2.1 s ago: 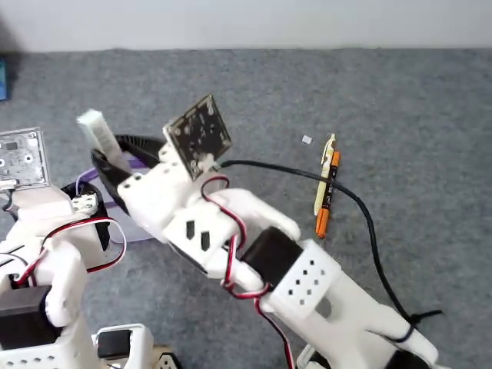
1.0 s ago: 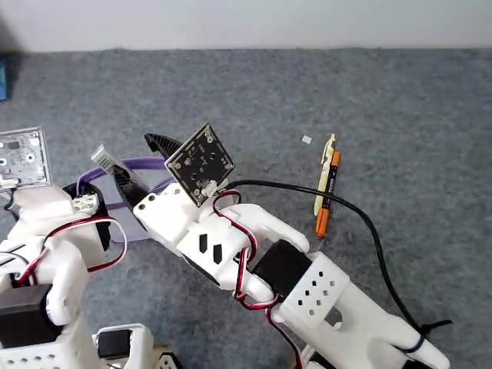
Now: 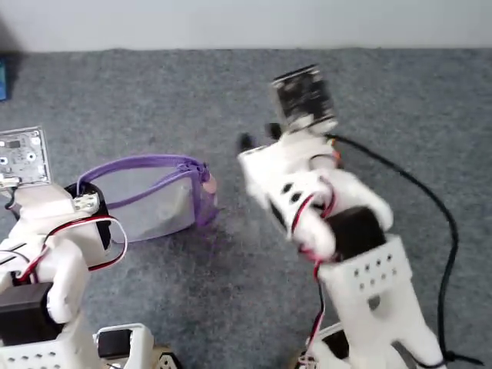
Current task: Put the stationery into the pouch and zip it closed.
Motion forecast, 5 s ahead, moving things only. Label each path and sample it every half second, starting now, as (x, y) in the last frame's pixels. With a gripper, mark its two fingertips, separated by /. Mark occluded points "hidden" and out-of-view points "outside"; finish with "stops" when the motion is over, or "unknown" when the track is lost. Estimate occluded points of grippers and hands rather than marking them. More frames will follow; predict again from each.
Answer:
pale yellow click pen: hidden hidden (324, 175) (324, 174) (323, 174) (325, 157) (328, 130) (317, 136) (279, 115) (219, 103) (206, 100)
orange and black marker: (328, 194) (328, 194) (328, 194) (327, 194) (326, 193) (329, 179) (336, 157) (330, 161) (294, 132) (233, 116) (219, 112)
left gripper: (78, 182)/(84, 182) (78, 182)/(84, 182) (78, 181)/(84, 181) (78, 181)/(84, 181) (78, 181)/(84, 181) (78, 180)/(84, 180) (78, 178)/(84, 178) (77, 174)/(83, 174) stops
right gripper: (244, 137)/(271, 126) (275, 150)/(305, 146) (305, 164)/(338, 165) (312, 170)/(341, 172) (314, 174)/(337, 176) (317, 163)/(339, 164) (320, 141)/(344, 141) (309, 159)/(337, 154) (268, 143)/(294, 129) (206, 124)/(238, 106) (191, 122)/(227, 103)

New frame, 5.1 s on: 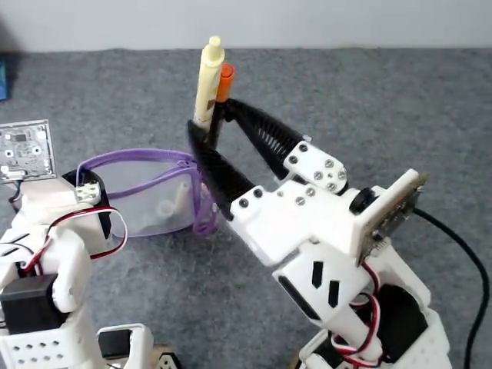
pale yellow click pen: (206, 100) (172, 123) (168, 125) (152, 138) (145, 146) (144, 148) (148, 144) (151, 129) (129, 114) (105, 115) (101, 133)
orange and black marker: (219, 111) (187, 133) (183, 134) (169, 145) (162, 152) (161, 153) (166, 149) (168, 135) (148, 122) (126, 125) (123, 143)
right gripper: (191, 122)/(227, 103) (158, 149)/(194, 126) (154, 150)/(190, 126) (142, 160)/(176, 134) (136, 167)/(170, 139) (135, 168)/(169, 141) (140, 164)/(173, 136) (141, 150)/(176, 123) (121, 135)/(155, 110) (103, 136)/(130, 113) (102, 152)/(125, 132)

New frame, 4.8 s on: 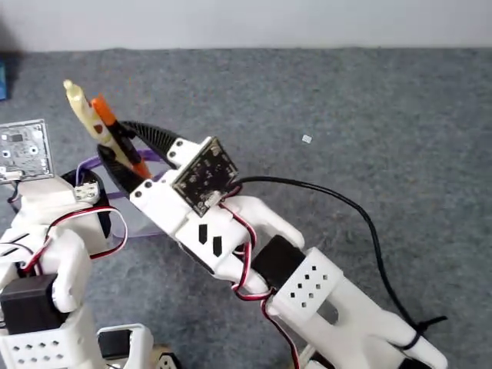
white eraser: (151, 223) (151, 223) (151, 223) (147, 221) (142, 219) (138, 216) (135, 214) stops
pale yellow click pen: (98, 128) (105, 142) (112, 140) (101, 151) (107, 173) (117, 196) (123, 211) stops
orange and black marker: (121, 138) (125, 151) (129, 150) (123, 158) (124, 173) (126, 190) (128, 200) stops
right gripper: (99, 146)/(123, 125) (106, 160)/(127, 142) (111, 161)/(130, 141) (109, 159)/(125, 143) (151, 141)/(168, 130) (205, 119)/(224, 113) (228, 131)/(250, 125) (204, 188)/(229, 173) (201, 191)/(221, 177) (201, 183)/(213, 174) (201, 171)/(212, 162)

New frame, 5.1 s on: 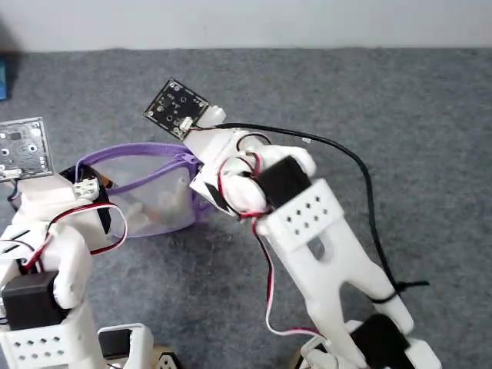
purple-trimmed mesh pouch: (149, 190) (149, 190) (168, 196) (218, 301) (218, 301) (218, 301) (218, 301) (217, 301) (202, 290) (172, 260) (172, 260)
white eraser: (134, 212) (134, 212) (161, 231) (181, 266) (181, 266) (181, 266) (181, 266) (180, 266) (162, 258) (126, 241) (126, 241)
pale yellow click pen: (122, 208) (122, 208) (153, 226) (186, 298) (186, 298) (186, 298) (186, 298) (185, 297) (172, 288) (146, 265) (146, 265)
orange and black marker: (128, 197) (128, 197) (151, 207) (238, 356) (246, 367) (246, 367) (246, 367) (246, 367) (241, 360) (237, 325) (233, 325)
green and white glue stick: (168, 202) (168, 203) (187, 206) (208, 268) (208, 268) (208, 268) (208, 268) (207, 267) (189, 257) (150, 231) (150, 231)
cream pen with white cap: (179, 195) (181, 198) (198, 200) (228, 280) (228, 280) (228, 280) (228, 280) (227, 280) (208, 265) (171, 233) (171, 233)
left gripper: (77, 167)/(83, 166) (78, 165)/(84, 165) (91, 169)/(128, 165) (80, 170)/(126, 165) (99, 187)/(115, 185) (96, 190)/(105, 190) (89, 193)/(97, 193) (85, 195)/(93, 194) (83, 195)/(92, 194) (80, 194)/(88, 192) (73, 196)/(81, 194)
right gripper: (201, 168)/(212, 159) (200, 164)/(211, 154) (196, 138)/(208, 128) (208, 141)/(217, 132) (261, 216)/(272, 208) (268, 261)/(283, 253) (268, 297)/(285, 285) (266, 317)/(283, 303) (247, 294)/(261, 283) (212, 245)/(226, 235) (229, 254)/(240, 247)

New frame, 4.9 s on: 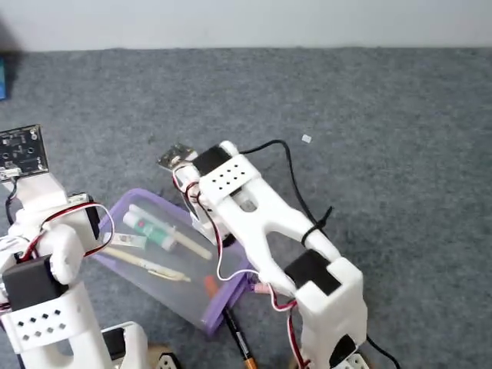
purple-trimmed mesh pouch: (172, 260) (172, 260) (152, 244) (143, 239) (141, 238) (141, 238) (141, 237) (140, 236) (138, 234) stops
white eraser: (126, 241) (126, 241) (106, 233) (94, 229) (92, 228) (92, 228) (92, 228) stops
pale yellow click pen: (146, 265) (146, 265) (129, 254) (118, 250) (116, 249) (116, 249) (116, 248) (115, 247) stops
orange and black marker: (233, 325) (233, 325) (231, 325) (230, 324) (230, 324) (230, 324) (226, 313) (219, 297) (215, 288) (212, 286) (211, 284)
green and white glue stick: (150, 231) (150, 231) (129, 221) (115, 217) (113, 217) (113, 217) (112, 216) (111, 216) stops
cream pen with white cap: (171, 233) (171, 233) (148, 220) (135, 214) (133, 214) (133, 214) (132, 213) (131, 212) (130, 211) stops
right gripper: (222, 245)/(233, 238) (258, 288)/(268, 281) (235, 273)/(248, 265) (236, 275)/(248, 266) (229, 303)/(244, 295) (218, 320)/(239, 309) (211, 313)/(231, 301) (207, 296)/(220, 286) (214, 295)/(224, 286) (228, 305)/(238, 298) (234, 314)/(244, 308)

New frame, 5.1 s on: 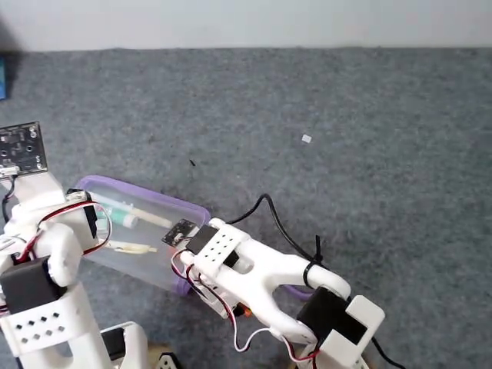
purple-trimmed mesh pouch: (136, 233) (136, 233) (135, 231) (134, 231) (135, 226) (138, 213) (142, 201) (158, 168) (180, 130) (189, 139) (192, 183)
pale yellow click pen: (112, 244) (112, 244) (110, 243) (108, 243) (111, 240) (118, 232) (125, 224) (149, 196) (178, 162) (180, 171) (192, 218)
orange and black marker: (211, 283) (201, 278) (180, 261) (167, 251) (164, 244) (158, 229) (152, 214) (145, 175) (141, 131) (148, 138) (158, 184)
green and white glue stick: (108, 213) (108, 213) (106, 211) (105, 211) (110, 210) (123, 209) (136, 209) hidden hidden hidden hidden
cream pen with white cap: (128, 209) (128, 209) (125, 208) (124, 207) (127, 204) (134, 198) (141, 191) (163, 175) (189, 156) (194, 168) (200, 210)
left gripper: (70, 191)/(78, 190) (70, 191)/(78, 190) (70, 191)/(78, 190) (70, 191)/(78, 190) (68, 190)/(76, 188) (61, 186)/(70, 184) (55, 183)/(65, 180) (49, 177)/(59, 175) (44, 171)/(54, 168) (51, 158)/(62, 155) (98, 134)/(108, 132)
right gripper: (234, 314)/(244, 308) (230, 309)/(239, 302) (213, 288)/(223, 280) (212, 269)/(223, 259) (222, 242)/(234, 231) (211, 200)/(222, 190) (200, 158)/(210, 149) (191, 108)/(200, 93) (186, 63)/(196, 39) (189, 72)/(200, 45) (166, 121)/(175, 95)

